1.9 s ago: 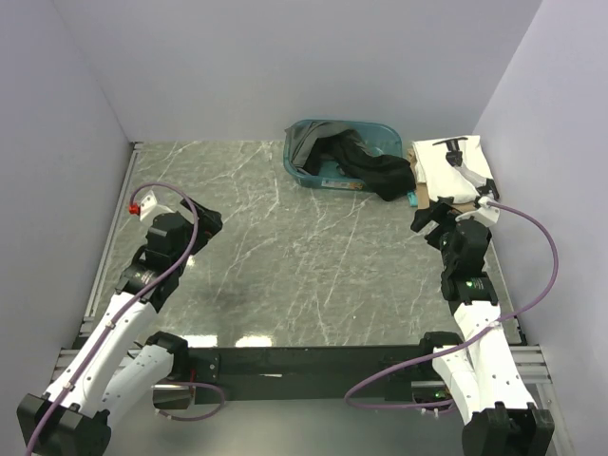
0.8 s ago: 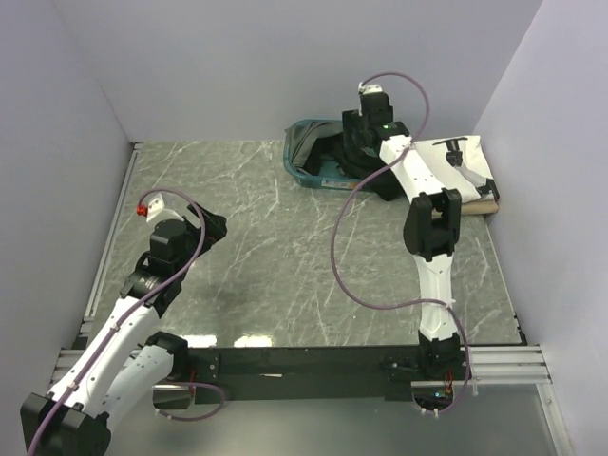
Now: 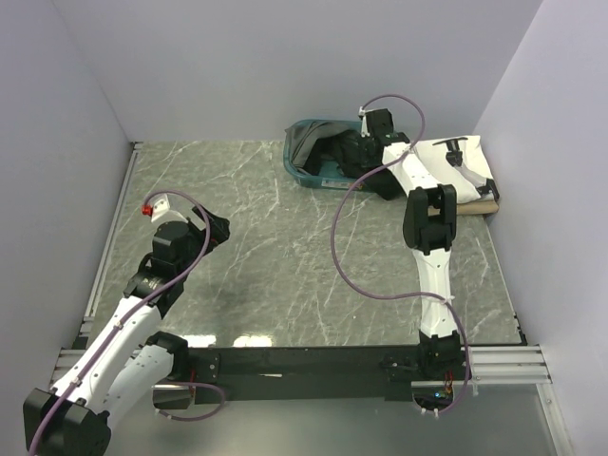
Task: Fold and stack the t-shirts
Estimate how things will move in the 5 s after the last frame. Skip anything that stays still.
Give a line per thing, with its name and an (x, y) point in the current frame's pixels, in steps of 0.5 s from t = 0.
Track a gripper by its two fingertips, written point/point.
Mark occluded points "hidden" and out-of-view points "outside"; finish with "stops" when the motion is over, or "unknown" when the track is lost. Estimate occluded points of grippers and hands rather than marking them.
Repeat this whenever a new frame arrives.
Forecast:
black t-shirt: (365, 165) (355, 142) (350, 137) (282, 195) (301, 240) (302, 240) (302, 240) (302, 240) (301, 238) (295, 237) (294, 238)
robot's left gripper: (201, 236)/(226, 220) (199, 233)/(225, 218) (197, 231)/(222, 216) (188, 244)/(211, 223) (204, 260)/(226, 238) (256, 288)/(282, 277) (274, 291)/(296, 283) (283, 284)/(286, 283) (281, 276)/(281, 276) (247, 259)/(247, 259) (227, 255)/(227, 255)
robot's right gripper: (366, 164)/(366, 164) (371, 99)/(371, 99) (344, 66)/(344, 66) (302, 140)/(302, 140) (307, 219)/(334, 211) (358, 212)/(386, 220) (359, 218)/(385, 226) (359, 218)/(385, 226) (344, 232)/(370, 236) (333, 268)/(356, 267) (336, 267)/(339, 267)

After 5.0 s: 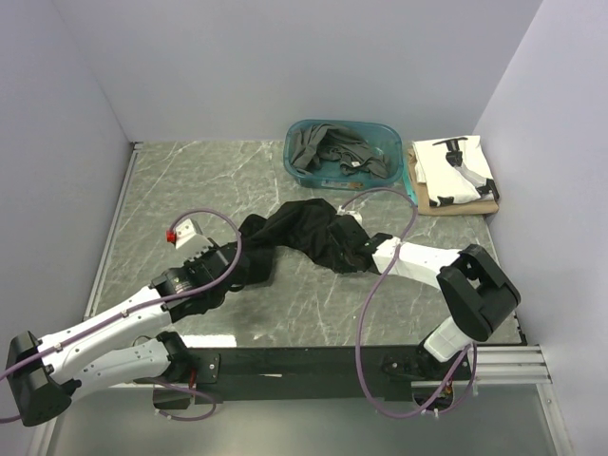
black t-shirt: (294, 238) (281, 235) (300, 216) (312, 223) (318, 260) (303, 294) (302, 295) (302, 295) (301, 286) (298, 274) (295, 264)
robot's left gripper: (227, 255)/(227, 255) (220, 229)/(220, 229) (184, 184)/(184, 184) (131, 143)/(131, 143) (170, 140)/(170, 140) (223, 194)/(255, 188) (216, 218)/(246, 206) (212, 254)/(239, 239) (216, 243)/(242, 229) (222, 217)/(247, 205) (229, 200)/(254, 191)
robot's right gripper: (336, 267)/(339, 267) (350, 234)/(350, 234) (411, 182)/(411, 182) (483, 172)/(483, 172) (466, 174)/(466, 174) (373, 204)/(393, 209) (357, 211)/(383, 217) (355, 230)/(381, 235) (364, 231)/(387, 236) (372, 219)/(395, 225) (378, 214)/(401, 221)

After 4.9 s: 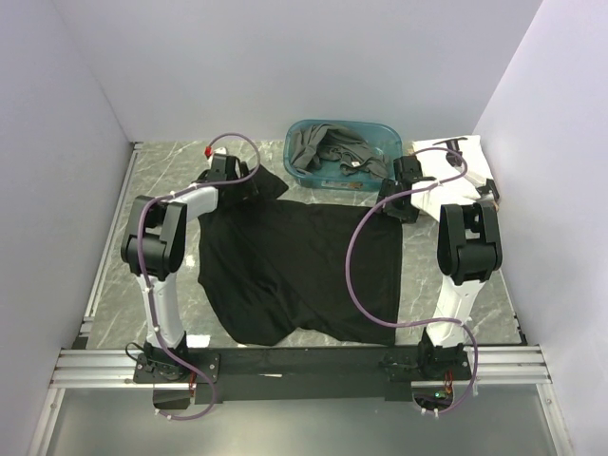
robot's left gripper: (228, 202)/(253, 192) (229, 189)/(255, 178) (245, 295)/(275, 286) (240, 337)/(265, 328) (240, 318)/(240, 318) (219, 334)/(219, 334) (192, 332)/(228, 332) (233, 241)/(262, 227) (221, 221)/(245, 206) (221, 220)/(246, 207) (220, 213)/(246, 201)
robot's right gripper: (378, 215)/(401, 221) (382, 209)/(406, 216) (370, 228)/(395, 234) (371, 229)/(396, 236) (371, 230)/(396, 236) (372, 236)/(397, 242) (375, 236)/(401, 242) (361, 235)/(386, 239) (362, 243)/(385, 247) (369, 230)/(391, 235) (372, 223)/(395, 228)

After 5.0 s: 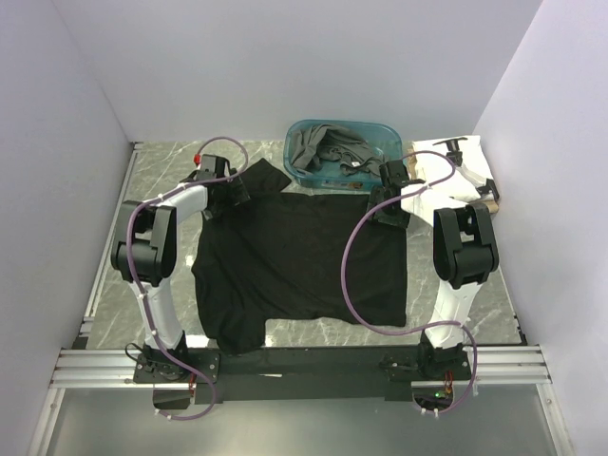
robot's left gripper: (220, 214)/(246, 202) (223, 200)/(248, 187) (249, 253)/(279, 245) (233, 324)/(261, 311) (227, 340)/(248, 331) (229, 341)/(239, 337) (233, 333)/(233, 333) (236, 325)/(236, 325) (237, 321)/(237, 321) stops
robot's right gripper: (372, 223)/(394, 228) (377, 215)/(400, 222) (387, 215)/(410, 226) (387, 223)/(411, 233) (387, 224)/(411, 234) (389, 225)/(412, 235) (384, 250)/(409, 259) (372, 298)/(396, 308) (374, 321)/(394, 332) (377, 321)/(398, 332) (379, 328)/(396, 336)

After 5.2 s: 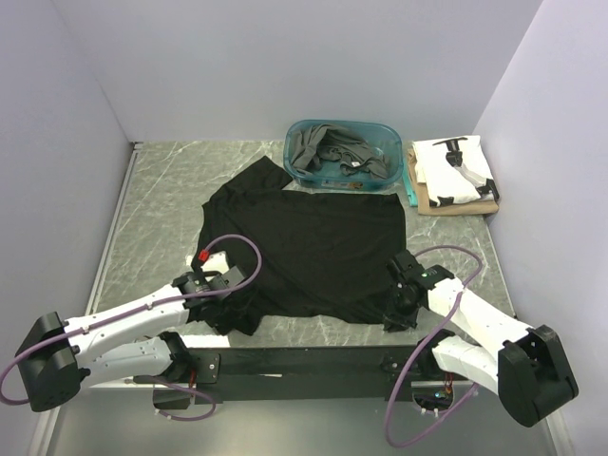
black t-shirt: (295, 252) (295, 249) (298, 240) (299, 234) stops
robot's left gripper: (234, 315)/(234, 315) (234, 304)/(234, 304) (233, 269)/(233, 269) (235, 243)/(235, 243) (235, 228)/(235, 228) (236, 222)/(236, 222) (227, 217)/(255, 207) (238, 236)/(265, 225) (242, 216)/(269, 205) (243, 199)/(270, 190) (228, 239)/(255, 227)
robot's right gripper: (385, 328)/(387, 330) (382, 309)/(382, 309) (380, 290)/(380, 290) (378, 276)/(378, 276) (379, 264)/(379, 264) (382, 251)/(385, 253) (373, 220)/(395, 230) (358, 239)/(381, 246) (362, 240)/(385, 247) (366, 237)/(389, 245) (356, 242)/(379, 249)

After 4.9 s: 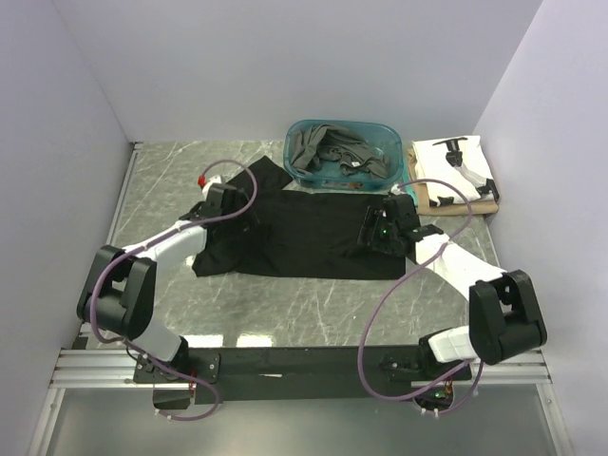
black t-shirt: (297, 230) (291, 236) (280, 255) stops
robot's left gripper: (228, 232)/(255, 220) (221, 264)/(246, 247) (206, 288)/(230, 266) (211, 270)/(235, 250) (212, 276)/(236, 256) (212, 275)/(236, 255) (212, 274)/(236, 254) (204, 226)/(229, 206) (207, 182)/(233, 169) (215, 192)/(232, 185) (223, 189)/(228, 187)
robot's right gripper: (357, 240)/(380, 247) (359, 262)/(381, 271) (365, 280)/(388, 290) (369, 257)/(384, 263) (376, 261)/(376, 261) (384, 253)/(384, 253) (377, 247)/(396, 254) (385, 214)/(410, 226) (390, 225)/(416, 236) stops

